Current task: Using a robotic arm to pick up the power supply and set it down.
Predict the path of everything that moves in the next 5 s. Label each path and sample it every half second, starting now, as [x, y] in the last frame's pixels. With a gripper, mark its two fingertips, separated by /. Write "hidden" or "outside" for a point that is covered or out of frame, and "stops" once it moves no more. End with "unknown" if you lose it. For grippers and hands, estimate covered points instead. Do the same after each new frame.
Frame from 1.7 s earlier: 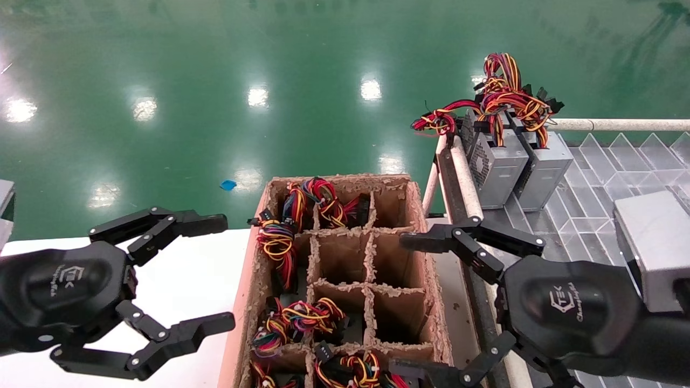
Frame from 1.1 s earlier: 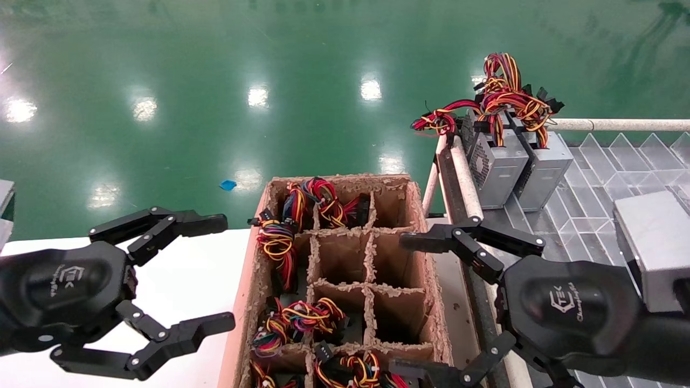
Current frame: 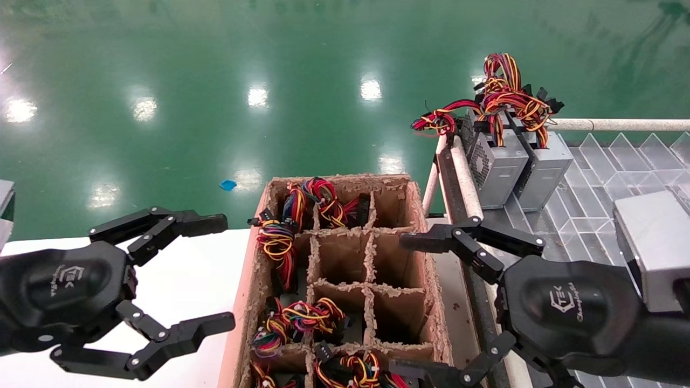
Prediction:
grey power supply with cables: [332, 325] [332, 325] [332, 325] [332, 325] [332, 325] [332, 325] [334, 310] [376, 229] [428, 132] [477, 141] [524, 177]
robot's left gripper: [231, 316]/[225, 220] [231, 315]/[226, 220] [237, 306]/[232, 226] [246, 282]/[243, 241] [248, 266]/[247, 255] stops
robot's right gripper: [412, 353]/[416, 257] [398, 341]/[405, 252] [326, 332]/[336, 265] [310, 339]/[316, 278] [310, 333]/[314, 288] [313, 320]/[314, 300] [311, 275]/[311, 267] [329, 120]/[330, 111] outside [562, 24]/[566, 16] [573, 71]/[577, 66]

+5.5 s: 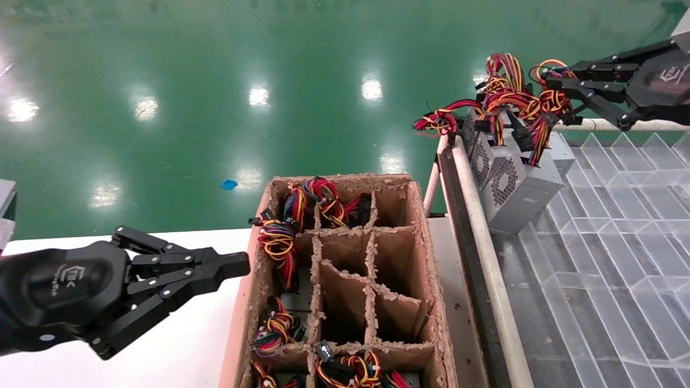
grey power supply with cables: [522, 180] [505, 188] [506, 191] [501, 194] stops
robot's left gripper: [248, 263]/[247, 258] [248, 263]/[247, 258] [248, 263]/[247, 258] [248, 263]/[247, 258] [248, 263]/[247, 258] [248, 263]/[247, 258] [248, 272]/[246, 250] [243, 293]/[238, 234] [234, 311]/[228, 222] [231, 316]/[225, 220] [231, 316]/[225, 220]
robot's right gripper: [558, 82]/[561, 77] [519, 104]/[521, 100] [499, 118]/[502, 113] [497, 116]/[505, 100] [491, 130]/[508, 91] [470, 163]/[490, 112] [446, 211]/[463, 151] [423, 288]/[433, 211] [411, 368]/[414, 266] [412, 361]/[415, 261] [412, 356]/[416, 258]

